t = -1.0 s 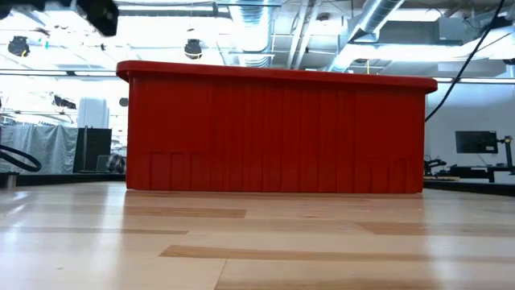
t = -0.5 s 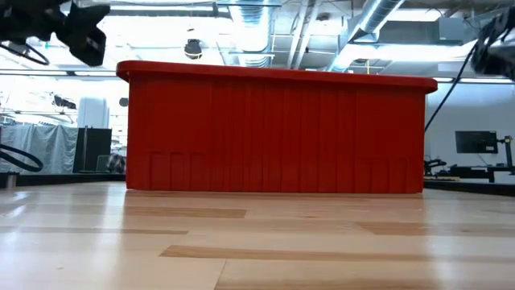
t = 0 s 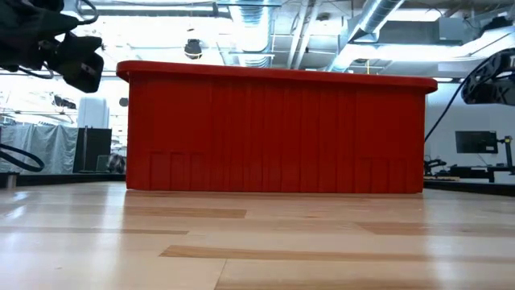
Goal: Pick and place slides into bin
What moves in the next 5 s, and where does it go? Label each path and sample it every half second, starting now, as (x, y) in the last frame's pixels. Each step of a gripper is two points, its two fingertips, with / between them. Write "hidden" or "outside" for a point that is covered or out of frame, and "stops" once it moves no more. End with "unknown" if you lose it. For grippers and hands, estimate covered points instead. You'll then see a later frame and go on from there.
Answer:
robot's left gripper: (97, 41)/(76, 25) (100, 47)/(80, 33) (100, 64)/(80, 55) stops

